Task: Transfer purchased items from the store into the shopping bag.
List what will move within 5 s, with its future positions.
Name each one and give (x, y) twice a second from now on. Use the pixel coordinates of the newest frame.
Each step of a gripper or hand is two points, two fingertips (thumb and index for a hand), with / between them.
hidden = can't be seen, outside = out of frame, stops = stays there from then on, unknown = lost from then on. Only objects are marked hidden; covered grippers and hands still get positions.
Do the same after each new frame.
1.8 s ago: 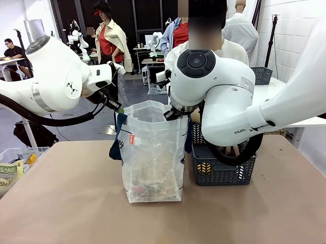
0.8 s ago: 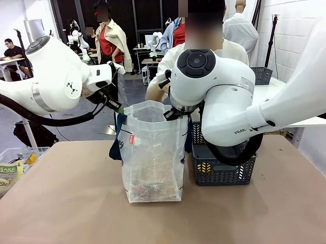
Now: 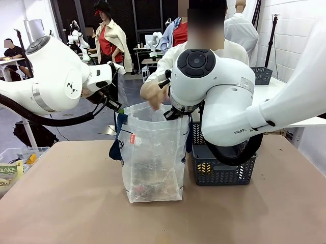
small white and blue tube: hidden hidden hidden hidden hidden hidden (215, 139) (166, 93) hidden hidden hidden
small yellow package: (204, 167) (204, 167) (204, 167) (204, 167) (204, 167) (204, 167) (204, 167) (204, 167) (204, 167) (204, 167) (205, 158)
hand on the left: (164, 102)/(156, 109) (214, 144)/(201, 152) (226, 164)/(216, 167) (233, 161)/(226, 167) (236, 159)/(232, 167) (231, 156)/(227, 164) (212, 137)/(206, 143) (172, 92)/(170, 97) (178, 102)/(176, 108) (202, 144)/(195, 149) (210, 154)/(203, 159)

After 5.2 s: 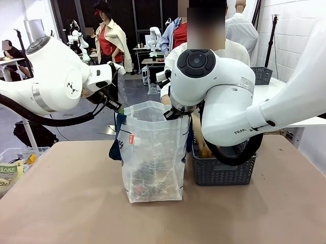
dark gray plastic basket: (223, 156) (223, 156) (222, 156) (222, 155) (220, 153) (221, 139) (235, 122) (252, 110) (267, 106) (281, 102) (287, 101)
small yellow package: (206, 151) (158, 176) hidden hidden hidden hidden hidden hidden hidden hidden hidden
hand on the left: (210, 149)/(203, 154) (173, 92)/(171, 98) (179, 104)/(177, 111) (186, 116)/(183, 123) (190, 125)/(187, 133) (186, 123)/(184, 134) outside outside outside (281, 94)/(288, 97) (280, 97)/(289, 100)
hand on the right: outside outside outside outside outside outside (233, 93)/(237, 95) (235, 85)/(239, 85) outside outside outside
robot's left gripper: (122, 112)/(122, 112) (122, 112)/(122, 112) (123, 112)/(122, 112) (124, 113)/(124, 113) (133, 115)/(133, 114) (137, 122)/(137, 122) (138, 121)/(138, 121) (139, 120)/(139, 120) (140, 119)/(140, 119) (145, 118)/(141, 120) (152, 117)/(145, 121)
robot's right gripper: (179, 116)/(179, 116) (179, 116)/(179, 116) (179, 116)/(179, 116) (176, 116)/(176, 116) (163, 120)/(163, 120) (158, 120)/(158, 120) (151, 127)/(151, 127) (143, 133)/(143, 133) (140, 134)/(140, 134) stops

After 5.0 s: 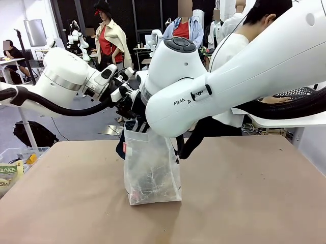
small dark packaged item: (149, 177) (148, 178) (148, 179) (147, 179) (145, 185) stops
hand on the left: (280, 97)/(289, 100) (277, 98)/(279, 104) (278, 99)/(283, 104) (279, 99)/(284, 105) (279, 100)/(286, 106) (279, 102)/(286, 107) (279, 104)/(286, 107) (280, 103)/(285, 107) stops
robot's left gripper: (152, 117)/(145, 121) (153, 118)/(146, 123) (153, 118)/(147, 123) (152, 120)/(146, 124) (148, 126)/(144, 128) (147, 128)/(147, 128) (147, 127)/(147, 128) (147, 127)/(147, 128) (148, 128)/(148, 128) (149, 125)/(149, 125) (149, 125)/(149, 125)
robot's right gripper: (140, 133)/(140, 134) (137, 136)/(137, 137) (136, 137)/(136, 137) (135, 137)/(135, 137) (133, 136)/(133, 136) (134, 137)/(134, 137) (135, 131)/(133, 135) (146, 107)/(138, 122) (207, 55)/(188, 71) (299, 67)/(271, 76) (312, 102)/(284, 103)

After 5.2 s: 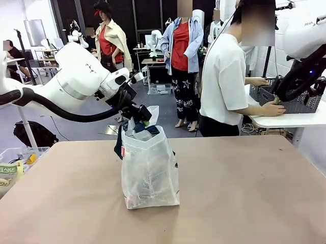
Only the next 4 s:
translucent shopping bag with blue handles: (149, 161) (144, 156) (127, 142) (94, 131) (66, 136) (55, 141) (57, 142) (60, 143) (60, 143)
hand on the right: (265, 84)/(269, 84) (260, 90)/(264, 88) (252, 103)/(257, 100) (252, 103)/(257, 101) (253, 103)/(258, 101) (254, 104)/(259, 101) stops
robot's left gripper: (150, 126)/(149, 126) (147, 122)/(146, 122) (131, 104)/(131, 104) (92, 92)/(91, 91) (56, 95)/(55, 95) (56, 106)/(54, 105) (65, 83)/(54, 82) (102, 80)/(86, 74) (141, 127)/(127, 118)

